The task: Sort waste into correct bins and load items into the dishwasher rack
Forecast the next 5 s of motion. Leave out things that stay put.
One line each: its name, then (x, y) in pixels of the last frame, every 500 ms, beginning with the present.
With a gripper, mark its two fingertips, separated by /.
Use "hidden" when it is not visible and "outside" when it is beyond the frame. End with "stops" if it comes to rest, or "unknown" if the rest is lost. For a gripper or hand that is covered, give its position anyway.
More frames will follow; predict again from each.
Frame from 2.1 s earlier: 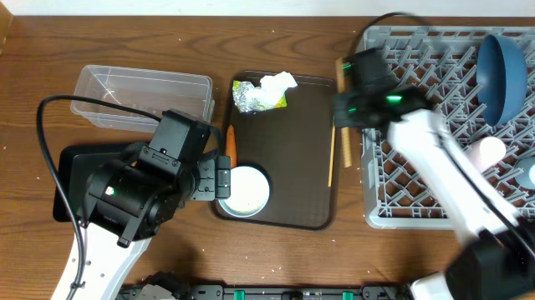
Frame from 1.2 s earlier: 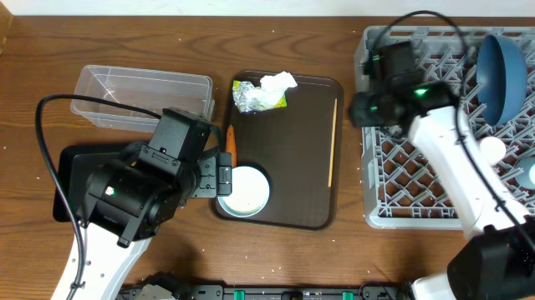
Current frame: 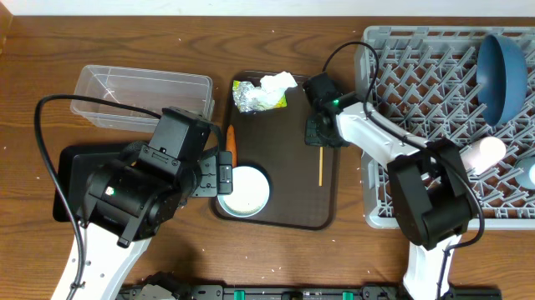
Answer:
wooden chopstick: (322, 142) (382, 101) (378, 108) hidden hidden hidden hidden hidden hidden hidden hidden
small light blue bowl: (244, 191) (244, 191) (244, 191) (244, 191) (244, 191) (246, 193) (249, 192) (250, 191) (250, 191) (246, 191) (206, 171)
left gripper: (226, 157)/(226, 191) (226, 157)/(226, 191) (232, 154)/(232, 186) (264, 176)/(259, 202) (274, 184)/(264, 208) (272, 190)/(266, 204) (263, 177)/(255, 204) (236, 169)/(232, 200) (282, 186)/(271, 208) (270, 193)/(266, 200) (230, 168)/(228, 176)
right gripper: (319, 133)/(325, 133) (379, 101)/(385, 101) (375, 110)/(387, 110) (377, 99)/(379, 122) (378, 99)/(378, 125) stops

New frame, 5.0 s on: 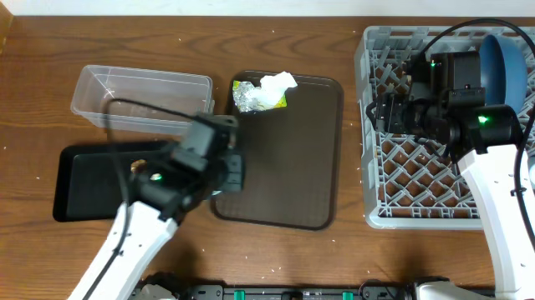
small light blue bowl: (209, 171) (157, 169) (137, 166) (126, 169) (133, 173) (153, 188) (150, 192) (150, 192) (150, 192) (150, 192) (141, 177)
white rice: hidden (157, 173) (135, 182) (132, 199) stops
left gripper: (234, 169)/(232, 178) (166, 147)/(166, 155) (135, 157)/(137, 162) (120, 161)/(122, 166) (122, 163)/(124, 168) (123, 163)/(125, 170) (133, 163)/(136, 170) (150, 158)/(153, 177) (157, 158)/(159, 182) (156, 163)/(156, 182) (148, 158)/(149, 166)
right gripper: (375, 101)/(375, 127) (375, 102)/(375, 127) (375, 103)/(375, 128) (375, 103)/(375, 129) (375, 103)/(375, 129) (375, 103)/(375, 129) (373, 105)/(373, 131) (366, 103)/(366, 129) (362, 102)/(362, 127) stops

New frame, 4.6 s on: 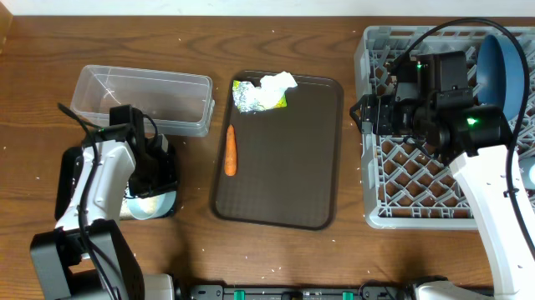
small light blue bowl: (151, 193) (137, 171) (125, 152) (123, 161) (115, 167) (115, 170) (118, 169) (134, 158) (197, 152) (282, 146) (354, 106)
white rice: (135, 200) (130, 200) (125, 199) stops
left gripper: (157, 168)/(157, 179) (145, 154)/(146, 161) (133, 142)/(136, 147) (126, 153)/(129, 158) (117, 161)/(121, 166) (117, 162)/(120, 167) (120, 160)/(123, 165) (137, 150)/(140, 155) (206, 149)/(208, 154) (294, 149)/(296, 155) (362, 112)/(363, 117)
right gripper: (360, 102)/(360, 127) (361, 103)/(361, 129) (361, 105)/(361, 131) (361, 105)/(361, 131) (362, 106)/(362, 132) (362, 106)/(362, 132) (362, 106)/(362, 132) (362, 106)/(362, 132) (368, 102)/(367, 128) (398, 95)/(395, 120) (438, 99)/(432, 119)

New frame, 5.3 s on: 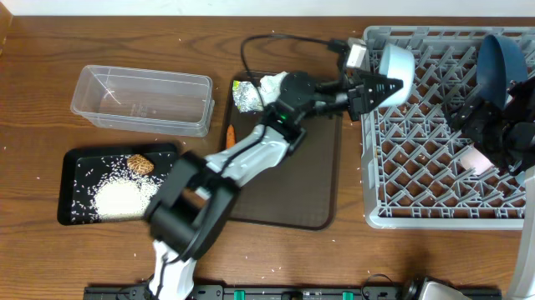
small light blue bowl: (396, 76) (384, 103) (379, 110) stops
crumpled white napkin: (275, 88) (275, 88) (275, 88) (275, 88) (275, 88) (275, 88) (245, 89) (208, 92) hidden (178, 115) (178, 115)
yellow-green foil wrapper: (257, 97) (257, 97) (257, 97) (257, 97) (257, 97) (257, 97) (259, 102) (260, 109) (261, 115) (261, 115) (257, 112)
left gripper: (402, 81)/(402, 86) (399, 96)/(399, 101) (376, 92)/(377, 98) (343, 91)/(346, 96) (310, 92)/(313, 96) (276, 93)/(281, 96) (241, 94)/(246, 96) (205, 95)/(211, 96) (170, 99)/(193, 100) (249, 112)/(272, 122) (257, 112)/(263, 116)
right gripper: (454, 107)/(447, 124) (453, 107)/(447, 124) (452, 107)/(446, 124) (443, 108)/(436, 126) (430, 109)/(423, 130) (416, 111)/(410, 133) (414, 111)/(407, 134) (413, 112)/(407, 134) stops

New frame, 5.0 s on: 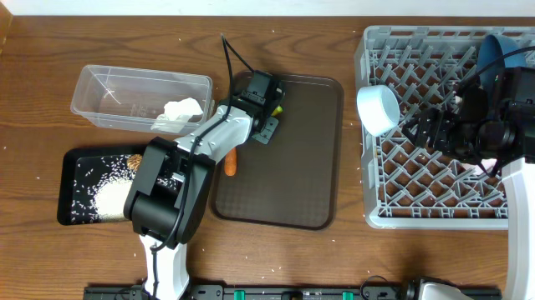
yellow-green foil wrapper: (257, 112) (259, 104) hidden hidden (179, 104) stops
orange carrot: (231, 151) (231, 151) (231, 151) (231, 151) (231, 151) (232, 151) (227, 157) (149, 159) (149, 165) (149, 170) (150, 175)
left gripper: (257, 112)/(263, 116) (247, 104)/(253, 107) (184, 95)/(191, 97) (194, 115)/(221, 122) (222, 148)/(246, 154) (227, 150)/(239, 152) (221, 154)/(233, 157) (144, 159)/(157, 157) (147, 156)/(160, 168) (151, 153)/(162, 178) (154, 150)/(164, 186)
right gripper: (414, 116)/(407, 138) (414, 116)/(407, 138) (414, 116)/(407, 138) (414, 116)/(407, 138) (414, 116)/(407, 138) (414, 116)/(407, 138) (414, 116)/(407, 138) (414, 116)/(407, 138) (405, 128)/(418, 136) (396, 140)/(429, 134) (389, 150)/(437, 134)

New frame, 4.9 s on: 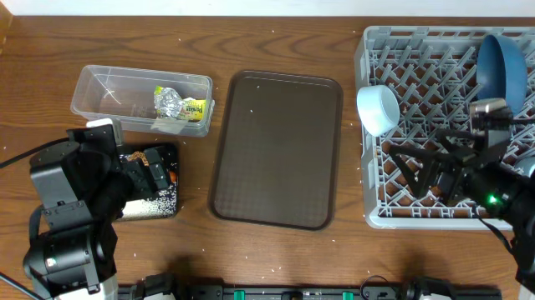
left gripper: (154, 150)/(164, 187) (155, 150)/(165, 186) (155, 150)/(165, 186) (155, 150)/(165, 186) (155, 150)/(165, 186) (155, 150)/(165, 186) (153, 155)/(173, 185) (149, 166)/(193, 184) (156, 164)/(206, 173) (167, 165)/(215, 174) (167, 165)/(215, 174)
right gripper: (390, 149)/(437, 133) (389, 152)/(434, 140) (373, 196)/(429, 145) (361, 195)/(411, 160) (354, 194)/(400, 167) stops

